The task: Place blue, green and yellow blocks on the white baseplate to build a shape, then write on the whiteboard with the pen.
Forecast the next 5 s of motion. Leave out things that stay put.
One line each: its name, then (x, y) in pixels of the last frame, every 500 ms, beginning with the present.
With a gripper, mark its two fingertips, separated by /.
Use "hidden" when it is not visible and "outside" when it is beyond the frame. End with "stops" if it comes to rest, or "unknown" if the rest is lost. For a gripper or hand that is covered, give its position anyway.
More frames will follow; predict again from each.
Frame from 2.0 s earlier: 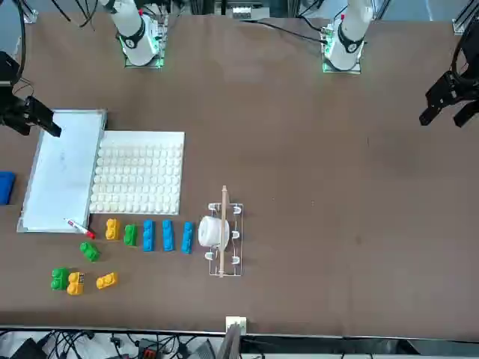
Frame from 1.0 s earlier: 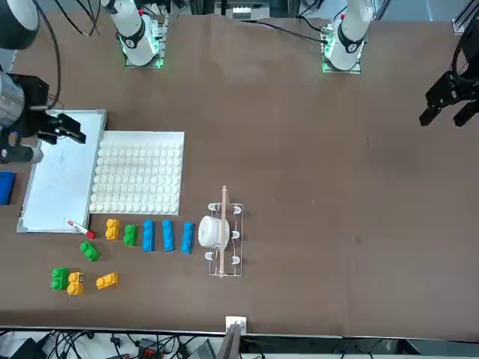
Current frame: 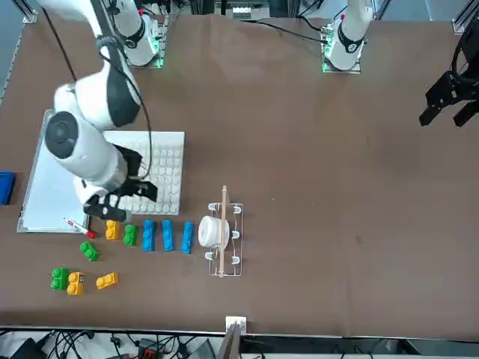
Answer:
long blue block: (187, 237) (187, 237) (187, 237) (187, 237) (187, 237) (187, 237) (187, 237) (185, 239) (178, 240) (160, 230) (139, 214)
left gripper: (155, 198)/(126, 200) (179, 219)/(152, 221) (192, 230)/(165, 232) (195, 233)/(169, 235) (195, 235)/(172, 237) (196, 238)/(174, 239) (197, 239)/(176, 240) (193, 239)/(178, 240) (184, 239)/(170, 241) (167, 226)/(152, 230) (145, 208)/(131, 214)

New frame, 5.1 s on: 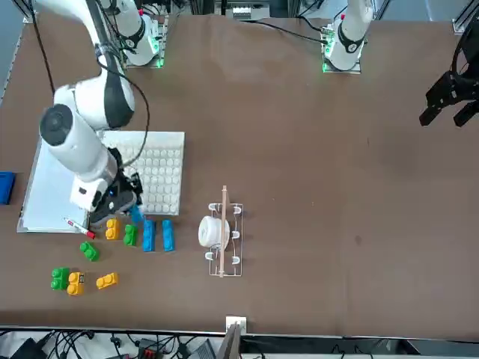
long blue block: (134, 209) (133, 187) (132, 167) (128, 159) (131, 150) (133, 142) (135, 138) (140, 138) (144, 138) (143, 138) (139, 138)
left gripper: (139, 203)/(126, 209) (137, 180)/(125, 190) (135, 160)/(125, 173) (131, 152)/(123, 166) (133, 143)/(128, 158) (135, 135)/(132, 151) (137, 131)/(134, 147) (142, 131)/(139, 147) (147, 131)/(144, 147) (145, 131)/(143, 146) (141, 131)/(139, 146)

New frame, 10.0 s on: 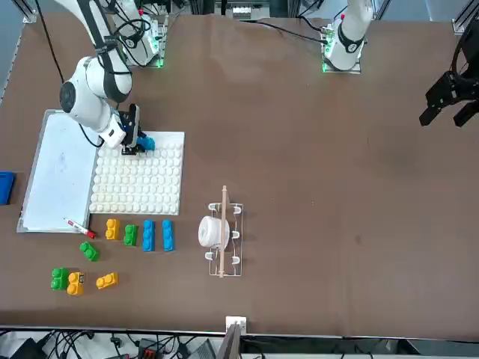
left gripper: (145, 135)/(143, 150) (145, 135)/(143, 156) (145, 136)/(142, 160) (144, 136)/(141, 160) (143, 134)/(139, 159) (137, 141)/(132, 166) (134, 144)/(129, 169) (136, 145)/(131, 169) stops

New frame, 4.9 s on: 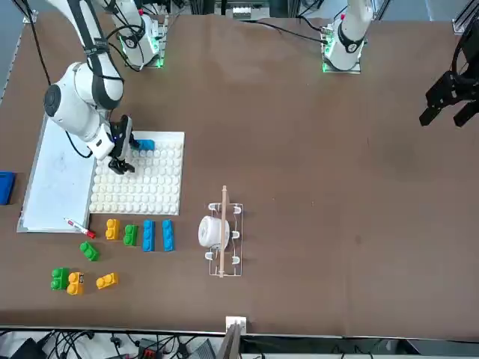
left gripper: (138, 146)/(134, 171) (140, 145)/(136, 169) (141, 144)/(137, 168) (141, 142)/(138, 166) (142, 140)/(139, 164) (143, 140)/(140, 163) (143, 139)/(141, 163) (141, 137)/(138, 162) (136, 153)/(129, 178) (131, 174)/(118, 198) (129, 203)/(110, 222)

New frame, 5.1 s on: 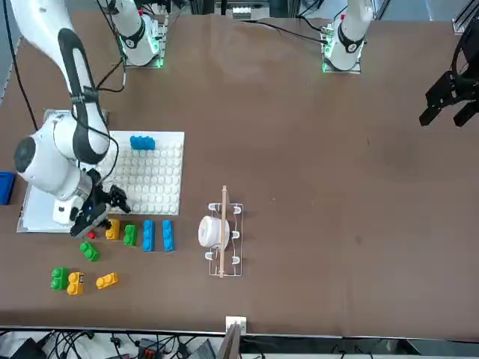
small green block: (130, 235) (130, 235) (130, 235) (130, 235) (130, 235) (129, 237) (132, 222) (137, 202) (141, 181) (144, 173) (146, 165)
left gripper: (129, 211)/(109, 227) (135, 229)/(112, 237) (137, 230)/(114, 237) (140, 231)/(116, 236) (142, 233)/(119, 236) (136, 234)/(122, 236) (138, 219)/(124, 221) (143, 199)/(129, 200) (148, 178)/(134, 179) (150, 169)/(136, 170) (152, 161)/(138, 161)

